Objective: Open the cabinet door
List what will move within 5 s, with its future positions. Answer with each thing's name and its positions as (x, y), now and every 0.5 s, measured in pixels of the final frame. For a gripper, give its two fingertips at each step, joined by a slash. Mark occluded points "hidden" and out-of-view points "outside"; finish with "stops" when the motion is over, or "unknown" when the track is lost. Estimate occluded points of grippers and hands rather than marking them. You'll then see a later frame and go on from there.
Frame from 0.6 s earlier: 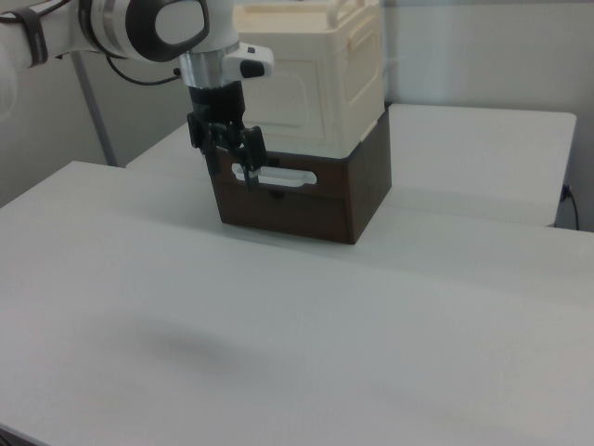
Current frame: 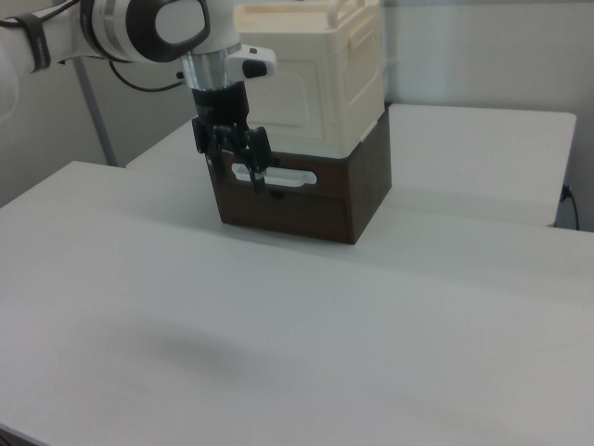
gripper: (260, 191)/(225, 179) (261, 191)/(225, 180) (261, 191)/(225, 180) (260, 191)/(224, 180) (259, 190)/(222, 176) (257, 148)/(219, 136) (238, 113)/(202, 104) (236, 102)/(202, 92) (226, 86)/(191, 80) (225, 74)/(191, 64) (227, 86)/(195, 80)

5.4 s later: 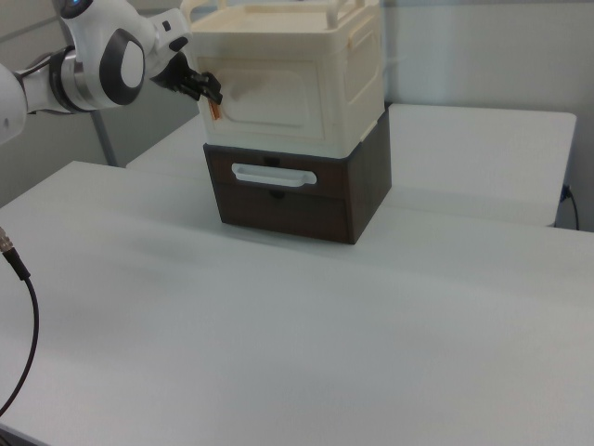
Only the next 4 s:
cream cabinet door with orange handle: (263, 98) (263, 98) (263, 98) (263, 98) (263, 98) (267, 105) (273, 116) (279, 127) (296, 131)
gripper: (220, 100)/(200, 97) (214, 98)/(206, 96) (219, 96)/(207, 94) (218, 98)/(209, 97) (214, 98)/(209, 97) (205, 109)/(199, 108) (205, 140)/(195, 138) (232, 170)/(198, 161) (235, 189)/(197, 178)

